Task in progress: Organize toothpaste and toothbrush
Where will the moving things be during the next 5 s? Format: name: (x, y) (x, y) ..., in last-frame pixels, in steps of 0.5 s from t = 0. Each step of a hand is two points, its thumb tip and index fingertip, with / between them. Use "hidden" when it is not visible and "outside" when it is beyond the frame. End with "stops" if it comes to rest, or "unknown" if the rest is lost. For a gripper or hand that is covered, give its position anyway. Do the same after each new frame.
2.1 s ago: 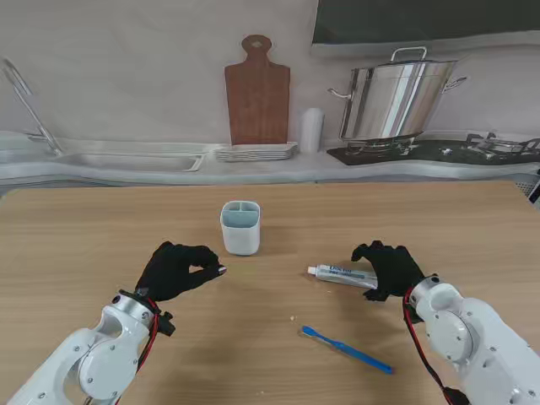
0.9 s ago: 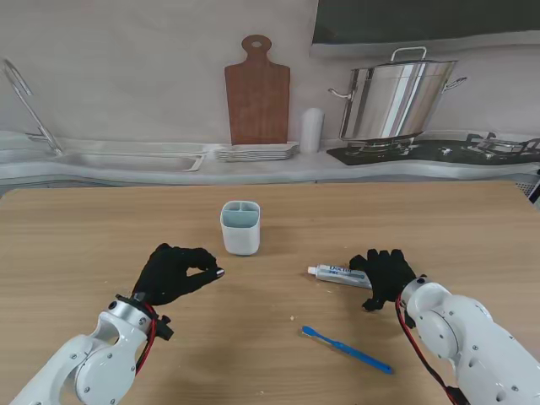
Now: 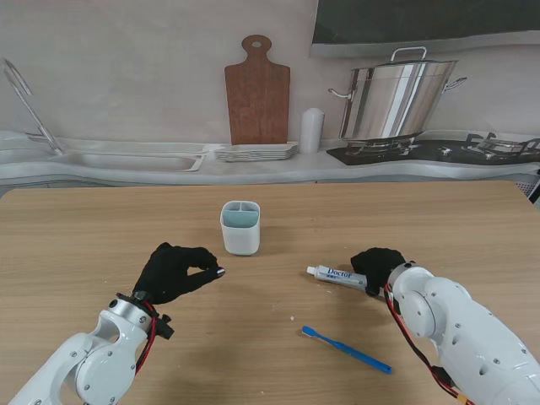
white toothpaste tube: (348, 279) (355, 284) (346, 273) (321, 243) (292, 215) (273, 204) (268, 203) (265, 204) (262, 206) (254, 205) (252, 211)
left hand: (223, 271)/(215, 264) (223, 271)/(215, 264) (222, 271)/(214, 264) (217, 269)/(209, 262) (208, 263)/(201, 253) (202, 256)/(198, 239) (203, 252)/(199, 230) (203, 253)/(199, 232) stops
right hand: (370, 292)/(356, 270) (379, 299)/(364, 276) (373, 279)/(358, 259) (350, 247)/(337, 227) (322, 218)/(308, 197) (302, 205)/(288, 185) (295, 202)/(280, 184) (290, 201)/(274, 184) (284, 203)/(268, 188) (270, 205)/(254, 190) (262, 209)/(246, 198)

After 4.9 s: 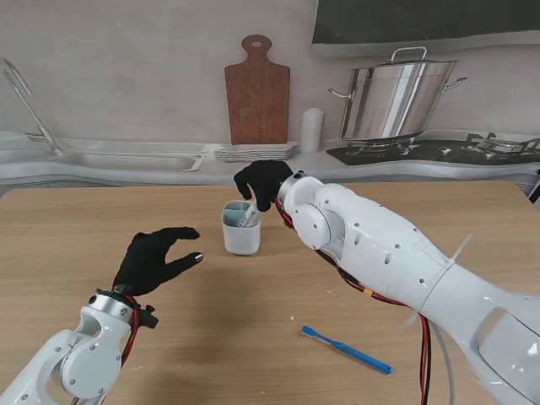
blue toothbrush: (348, 349) (348, 349) (348, 349) (348, 349) (348, 349) (348, 349) (348, 349) (348, 349) (348, 349) (348, 347) (349, 338)
left hand: (202, 256)/(198, 235) (201, 257)/(198, 236) (201, 257)/(197, 236) (200, 257)/(197, 236) (201, 257)/(198, 236) (204, 259)/(200, 237) (208, 261)/(205, 239) (212, 263)/(208, 241) (212, 266)/(209, 245) stops
right hand: (262, 209)/(247, 197) (255, 210)/(239, 197) (240, 207)/(227, 190) (222, 199)/(216, 175) (215, 183)/(211, 147) (262, 207)/(258, 169) (315, 263)/(308, 229) (350, 316)/(343, 286) (364, 348)/(357, 317) (365, 355)/(357, 327) (367, 348)/(359, 327)

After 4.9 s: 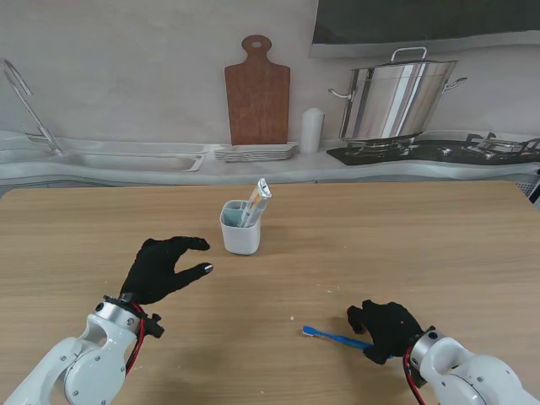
blue toothbrush: (349, 342) (349, 324) (348, 310) (348, 309) (348, 310) (348, 309) (354, 313) (357, 317) (360, 316) (362, 306) (332, 273)
left hand: (212, 267)/(208, 247) (213, 269)/(210, 250) (214, 270)/(212, 251) (217, 270)/(213, 252) (217, 271)/(214, 253) (218, 272)/(215, 255) (219, 272)/(216, 256) (219, 273)/(217, 257) (219, 273)/(217, 257) (221, 273)/(218, 258) (221, 268)/(220, 253)
right hand: (365, 353)/(358, 331) (373, 329)/(363, 311) (381, 311)/(368, 294) (378, 312)/(365, 294) (372, 316)/(359, 298) (374, 317)/(360, 300) (379, 318)/(363, 300) (382, 321)/(364, 303) (386, 323)/(369, 304) (389, 317)/(372, 296) (357, 285)/(345, 268)

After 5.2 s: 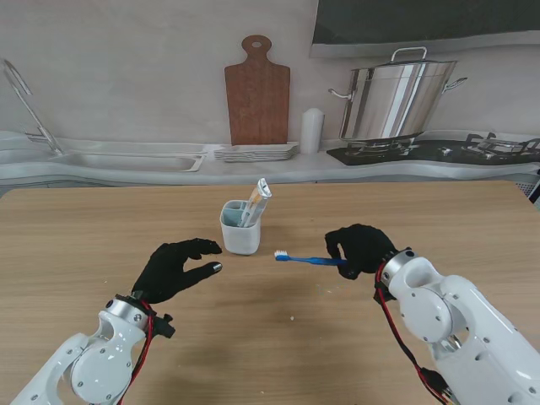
blue toothbrush: (321, 261) (265, 230) (240, 229) (233, 232) (234, 235) (228, 241) (228, 245) (227, 247) (221, 245) (196, 226) (192, 183)
left hand: (221, 267)/(220, 251) (222, 267)/(220, 241) (229, 259)/(226, 234) (236, 257)/(231, 232) (240, 252)/(233, 229) (242, 250)/(236, 235) (241, 247)/(235, 239) (239, 245)/(235, 240) (232, 244)/(230, 236) (208, 231)/(208, 219) (203, 192)/(206, 178)
right hand: (346, 273)/(335, 257) (291, 246)/(283, 231) (267, 246)/(260, 232) (260, 249)/(254, 236) (258, 253)/(251, 240) (256, 258)/(249, 245) (255, 261)/(248, 248) (254, 260)/(249, 247) (255, 256)/(254, 241) (282, 256)/(279, 232) (299, 254)/(294, 225)

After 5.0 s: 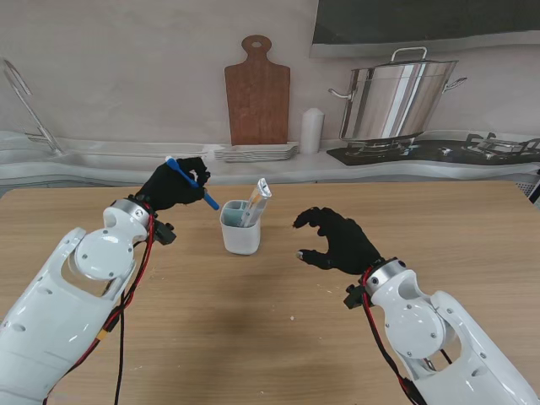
blue toothbrush: (192, 183) (204, 170) (214, 176) (217, 186) (221, 194) (225, 198) (225, 200) (237, 204) stops
left hand: (203, 192)/(206, 178) (213, 178)/(216, 165) (223, 183)/(225, 172) (225, 194)/(227, 183) (229, 201)/(230, 189) (237, 204)/(233, 193) (239, 204)/(235, 194) (238, 206)/(234, 195) (231, 204)/(228, 179) (217, 207)/(208, 169) (214, 221)/(198, 169)
right hand: (299, 254)/(294, 225) (303, 251)/(297, 219) (303, 252)/(297, 217) (294, 260)/(284, 220) (282, 278)/(272, 238) (282, 281)/(272, 241) (283, 283)/(271, 241) (285, 283)/(273, 242) (288, 281)/(277, 240) (295, 276)/(283, 234) (307, 268)/(297, 223)

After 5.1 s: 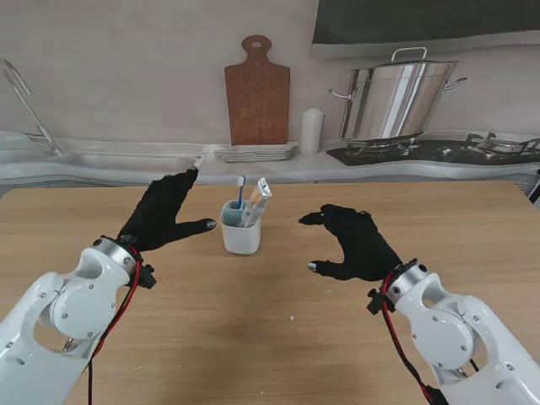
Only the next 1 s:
left hand: (214, 224)/(197, 170) (228, 248)/(209, 191) (230, 265)/(211, 209)
right hand: (310, 266)/(300, 221) (318, 262)/(313, 223) (325, 263)/(322, 232)

